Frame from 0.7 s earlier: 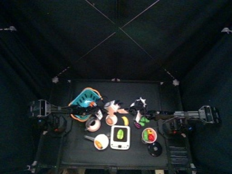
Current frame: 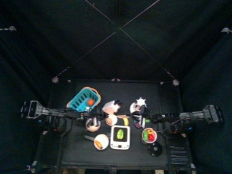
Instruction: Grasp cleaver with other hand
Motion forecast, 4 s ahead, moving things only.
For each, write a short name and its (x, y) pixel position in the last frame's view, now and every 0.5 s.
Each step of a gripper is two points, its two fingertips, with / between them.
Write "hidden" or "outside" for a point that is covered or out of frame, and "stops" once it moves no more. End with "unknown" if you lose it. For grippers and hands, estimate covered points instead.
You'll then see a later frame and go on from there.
robot's left gripper: (108, 115)/(109, 119) (108, 117)/(108, 123) (113, 116)/(112, 126) (116, 115)/(115, 124) (117, 118)/(117, 123) (116, 119)/(116, 122) (114, 118)/(114, 122) (114, 118)/(114, 121) (114, 119)/(114, 123)
robot's right gripper: (130, 117)/(130, 114) (131, 122)/(131, 118) (132, 122)/(131, 118) (131, 121)/(131, 117) (131, 120)/(131, 116) (130, 121)/(130, 118) (130, 124)/(130, 120) (128, 122)/(129, 118) (129, 121)/(130, 118)

